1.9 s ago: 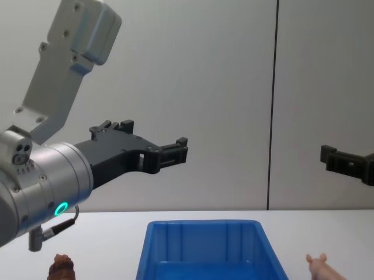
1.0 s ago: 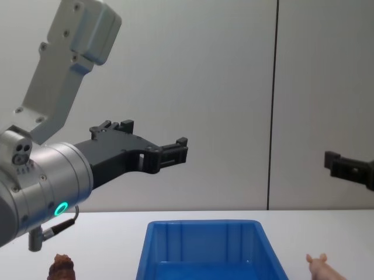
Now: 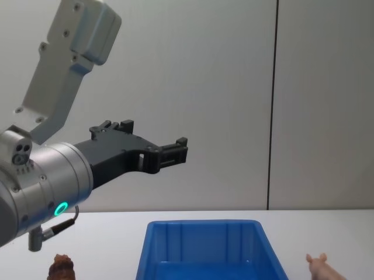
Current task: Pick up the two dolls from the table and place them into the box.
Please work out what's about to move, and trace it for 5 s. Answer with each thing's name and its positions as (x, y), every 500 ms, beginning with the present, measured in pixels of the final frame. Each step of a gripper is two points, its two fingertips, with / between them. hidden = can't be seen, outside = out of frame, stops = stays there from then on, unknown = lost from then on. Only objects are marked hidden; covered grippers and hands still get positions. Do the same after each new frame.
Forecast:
blue plush toy: hidden hidden hidden hidden hidden (344, 214) (309, 201) hidden hidden hidden hidden
right gripper: outside outside outside outside outside (340, 222)/(356, 211) (283, 222)/(306, 210) (224, 252)/(245, 233) (216, 254)/(251, 225) (266, 251)/(304, 228) (311, 264)/(352, 243)

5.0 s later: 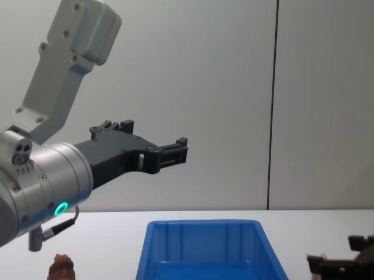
pink toy pig: (326, 274) (326, 274) (326, 274) (326, 256) (311, 215) (265, 205) (217, 234) (176, 272) stops
left gripper: (183, 146)/(128, 128) (183, 146)/(128, 128) (183, 146)/(128, 128) (183, 146)/(128, 128) (183, 146)/(128, 128) (183, 146)/(128, 128) (183, 146)/(128, 128) (183, 146)/(128, 128) (183, 146)/(128, 128) (181, 148)/(126, 129) (148, 185)/(90, 167)
right gripper: (311, 264)/(352, 243) (316, 275)/(356, 268) outside (325, 256)/(347, 249) (311, 226)/(333, 219) (267, 208)/(288, 198) (240, 218)/(267, 202) (234, 234)/(272, 211) (292, 235)/(329, 213) (317, 237)/(354, 216) (324, 238)/(361, 216)

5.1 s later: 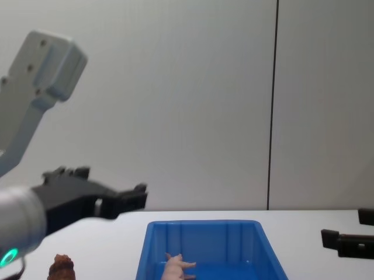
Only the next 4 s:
brown toy lion: (61, 273) (61, 273) (61, 273) (61, 273) (62, 272) (73, 260) (108, 218) (168, 237) (207, 271)
left gripper: (141, 192)/(83, 174) (97, 251)/(36, 235) outside outside outside outside (126, 233)/(103, 226) (178, 232)/(151, 220) (209, 227)/(167, 207)

